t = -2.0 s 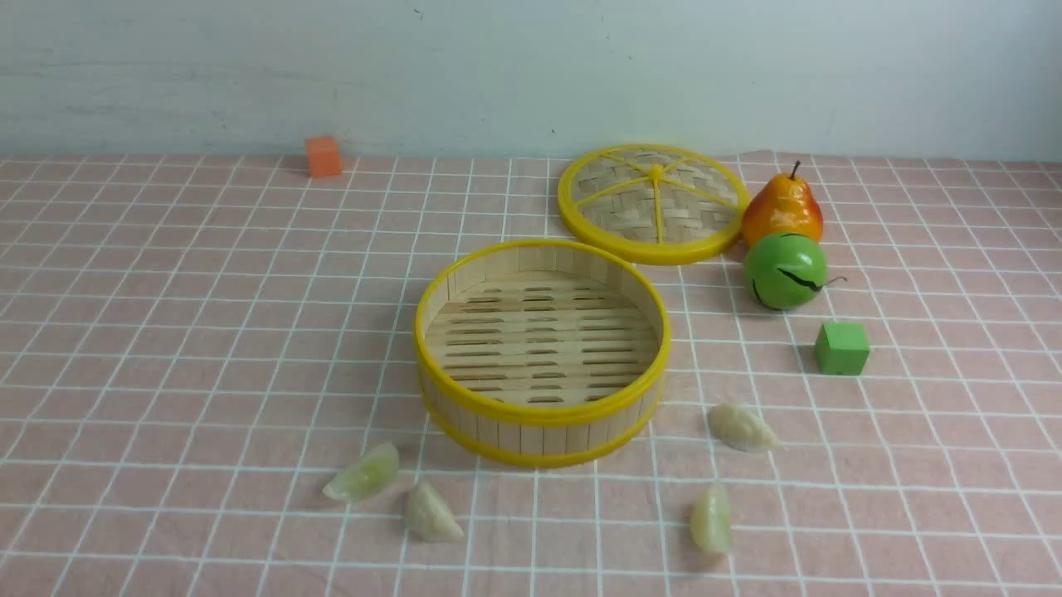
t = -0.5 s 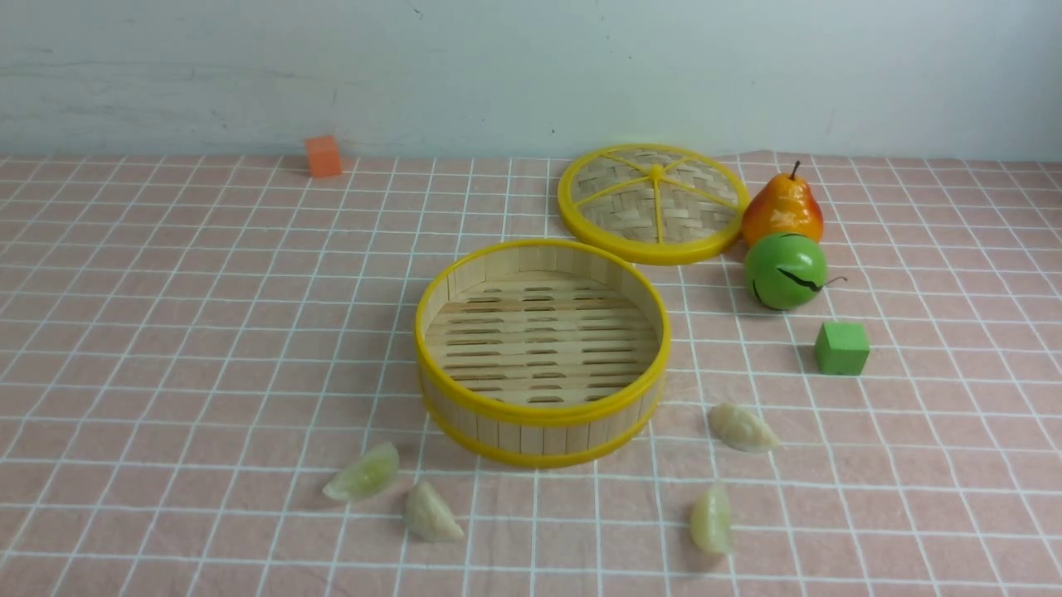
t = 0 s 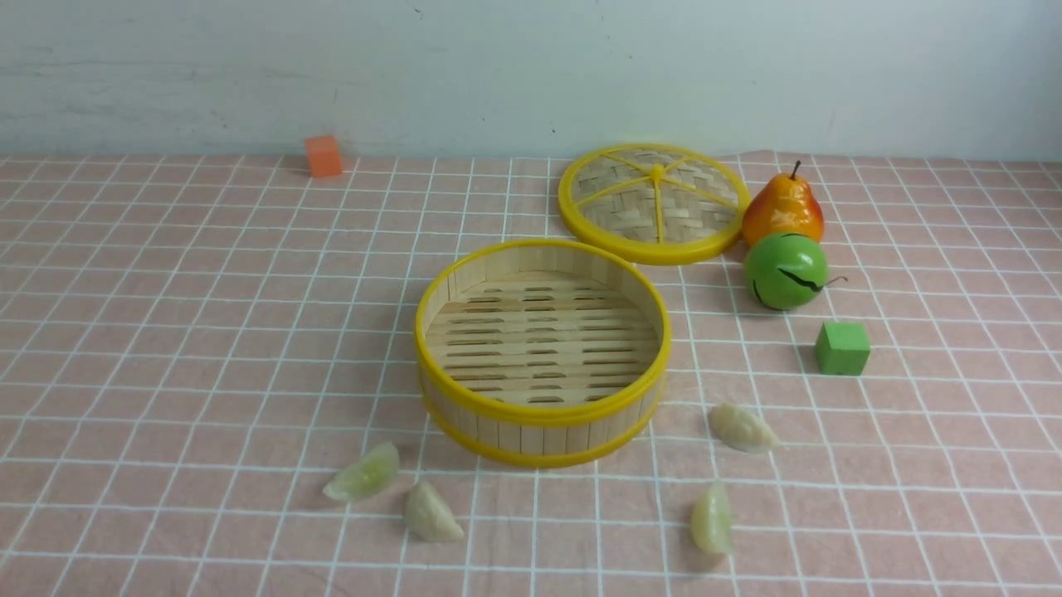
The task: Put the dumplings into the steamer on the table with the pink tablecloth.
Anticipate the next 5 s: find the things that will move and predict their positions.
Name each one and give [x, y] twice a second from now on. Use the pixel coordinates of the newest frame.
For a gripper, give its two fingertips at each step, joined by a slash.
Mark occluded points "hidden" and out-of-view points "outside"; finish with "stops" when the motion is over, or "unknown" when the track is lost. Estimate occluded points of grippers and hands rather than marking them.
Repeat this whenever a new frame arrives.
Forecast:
pale green dumpling: [363, 474] [363, 474] [363, 474] [363, 474] [363, 474] [363, 474] [363, 474] [362, 475] [374, 466] [445, 407] [517, 347]
robot's left gripper: outside outside outside outside/[37, 586] [14, 578]/[16, 553] [40, 581]/[40, 581] [245, 490]/[260, 495] [310, 448]/[370, 484] [349, 470]/[401, 504] [386, 426]/[415, 440] [546, 285]/[578, 285]

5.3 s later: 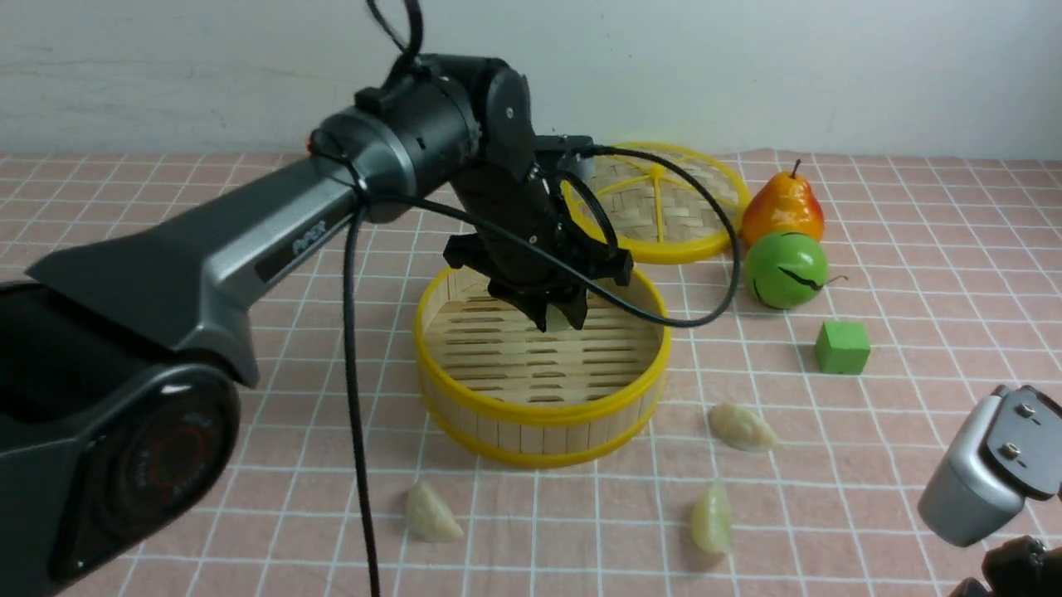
pale green dumpling: [559, 312] [566, 338] [574, 313] stops
whitish dumpling: [431, 514] [431, 514] [431, 514] [431, 514] [422, 522] [429, 436] [457, 327] [479, 333] stops
robot's left gripper: [559, 316]/[589, 319] [556, 334]/[602, 343] [491, 227]/[574, 240] [339, 445]/[425, 455] [398, 524]/[466, 522] [430, 467]/[450, 469] [463, 301]/[483, 304] [489, 346]/[506, 349] [447, 323]/[499, 334] outside [27, 308]/[27, 308]
robot's right gripper: outside outside outside outside outside outside outside outside outside [835, 479]/[888, 439] [729, 541]/[780, 503]

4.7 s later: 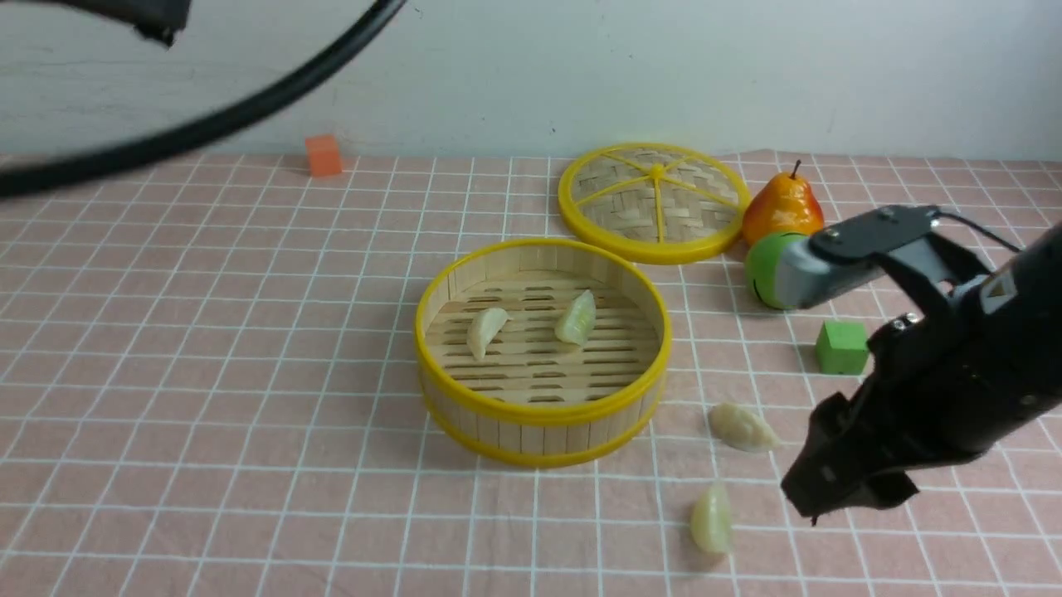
pale green dumpling: [712, 521] [712, 521] [710, 526] hidden [571, 327] hidden [536, 368] stops
whitish dumpling: [743, 428] [743, 428] hidden [743, 428] [743, 428] [743, 428] [743, 428] [743, 428] hidden [750, 385] [601, 320]
robot's left gripper: [161, 8]/[161, 8] [14, 486]/[14, 486] [24, 562]/[24, 562] [25, 562]/[25, 562] [27, 560]/[27, 560] [36, 568]/[36, 568] [36, 568]/[36, 568] [40, 559]/[41, 559] [68, 576]/[68, 576] [76, 582]/[76, 582] [76, 566]/[78, 567]
robot's right gripper: [793, 496]/[845, 462] [698, 522]/[758, 492] [681, 543]/[737, 524] [705, 470]/[738, 455] [549, 341]/[579, 325] [513, 389]/[555, 364] [582, 261]/[640, 224] [779, 405]/[833, 370] [732, 459]/[767, 418] [741, 442]/[762, 420] [585, 326]/[611, 308]

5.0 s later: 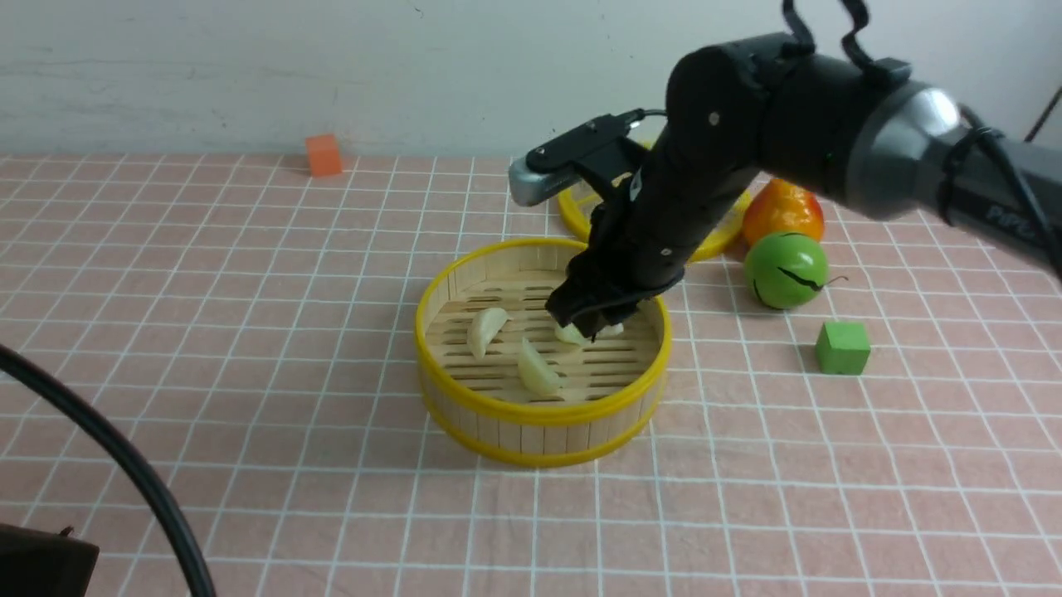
whitish dumpling: [601, 320] [594, 376] [599, 368] stops
robot's left gripper: [76, 566]/[78, 567] outside outside outside outside stops
robot's right gripper: [585, 326]/[611, 308] [584, 383]/[620, 358] [612, 277]/[647, 255] [724, 281]/[724, 281] [1038, 312]/[1039, 312] outside [1026, 460]/[1028, 458] outside outside stops

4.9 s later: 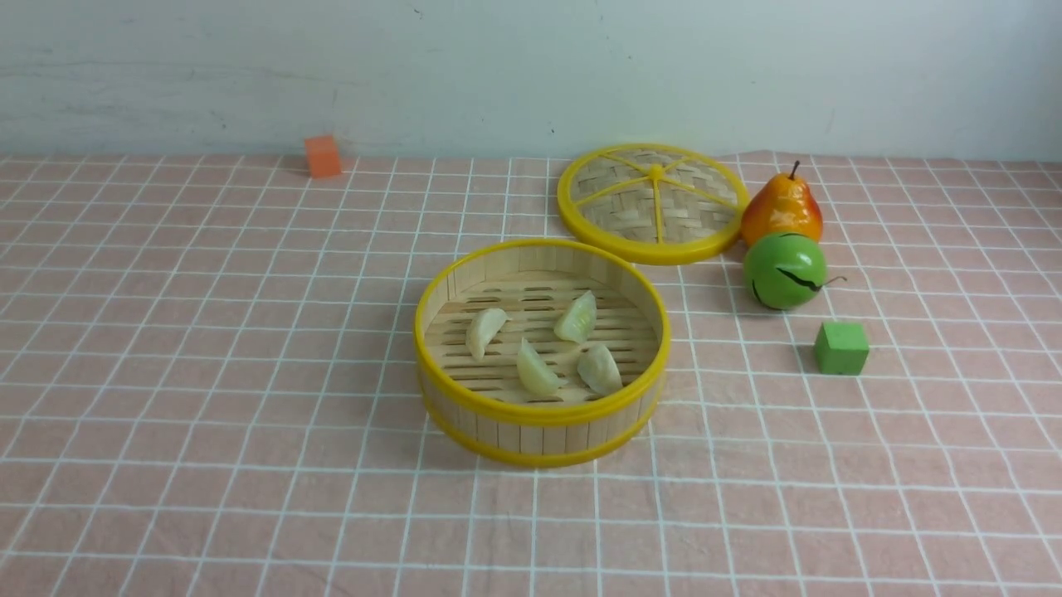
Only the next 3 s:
robot's left gripper: outside [16, 583]/[23, 584] outside outside stops

